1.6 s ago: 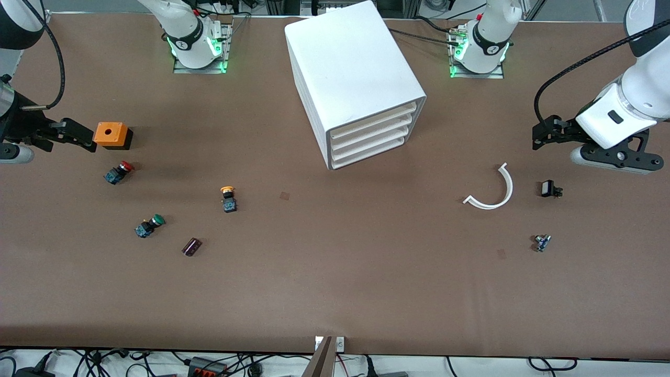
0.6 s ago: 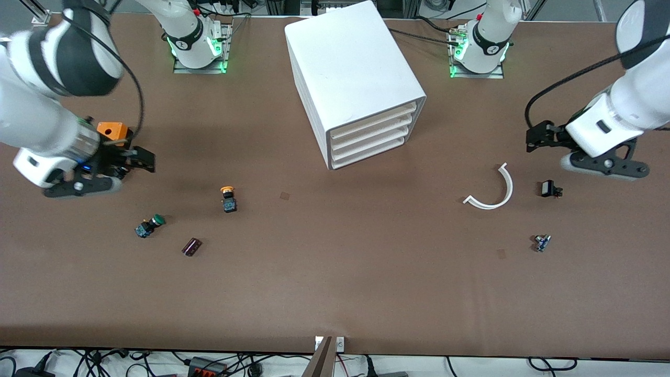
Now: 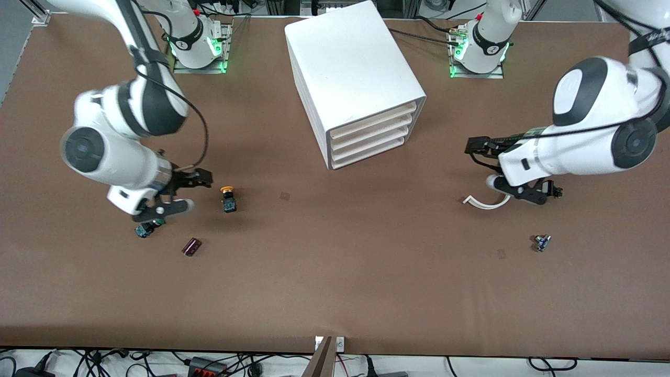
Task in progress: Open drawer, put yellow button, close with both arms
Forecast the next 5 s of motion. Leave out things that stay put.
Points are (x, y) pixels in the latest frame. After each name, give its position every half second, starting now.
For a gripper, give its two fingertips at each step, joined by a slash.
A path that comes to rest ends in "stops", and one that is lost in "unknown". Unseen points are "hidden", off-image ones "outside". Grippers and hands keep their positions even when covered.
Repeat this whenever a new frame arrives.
yellow push button: (228, 199) (228, 199) (228, 199) (229, 203) (230, 209) (231, 214) (252, 208) (301, 184) (344, 158) (372, 145) (381, 143)
white drawer: (373, 115) (373, 115) (373, 115) (373, 118) (374, 121) (377, 129) (382, 140) stops
robot's left gripper: (466, 149)/(495, 161) (419, 133)/(431, 150) (401, 119)/(403, 129) (393, 110)/(393, 118) (392, 112)/(392, 115) (402, 138)/(402, 141) (407, 155)/(407, 161) (429, 162)/(434, 175) (462, 159)/(484, 168) (478, 171)/(509, 175) (478, 176)/(508, 178)
robot's right gripper: (176, 192)/(207, 185) (210, 203)/(238, 195) (214, 202)/(241, 195) (218, 201)/(241, 195) (224, 202)/(235, 199) (220, 223)/(232, 219) (246, 212)/(261, 205) (301, 179)/(315, 172) (339, 153)/(353, 147) (365, 149)/(378, 143) (370, 145)/(384, 139)

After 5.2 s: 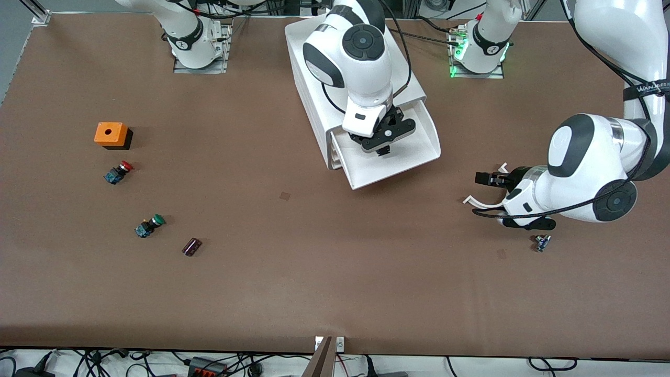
yellow push button: (382, 143) (382, 146) (381, 146) (381, 146) (378, 139) (374, 131) hidden hidden hidden hidden hidden
white drawer: (384, 145) (384, 145) (384, 145) (384, 145) (381, 139) (377, 130) (375, 123) (373, 116) stops
robot's left gripper: (478, 176)/(509, 179) (477, 181)/(507, 183) (477, 183)/(507, 186) (422, 195)/(453, 189) (382, 184)/(412, 177) (370, 163)/(398, 157) (363, 146)/(392, 141) (360, 142)/(389, 137) (358, 139)/(386, 135) (402, 170)/(434, 168) (474, 179)/(510, 183)
robot's right gripper: (371, 145)/(384, 139) (366, 149)/(385, 140) (333, 150)/(368, 139) (237, 194)/(275, 191) (152, 212)/(190, 214) (114, 203)/(151, 208) (43, 179)/(82, 183) (23, 166)/(66, 168) (37, 149)/(78, 151) (41, 141)/(81, 142) (42, 141)/(82, 142)

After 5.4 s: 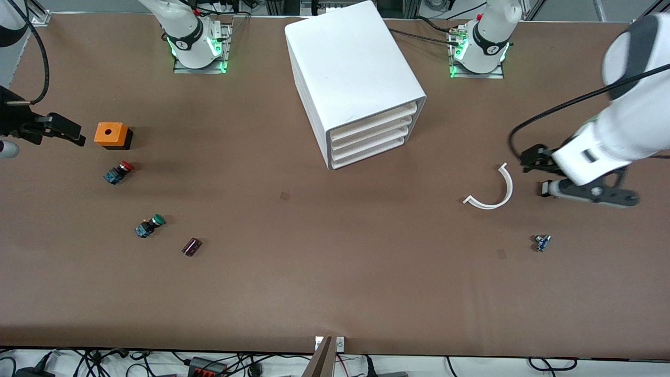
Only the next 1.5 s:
robot's left gripper: (525, 169)/(567, 176) (553, 160)/(595, 165) stops

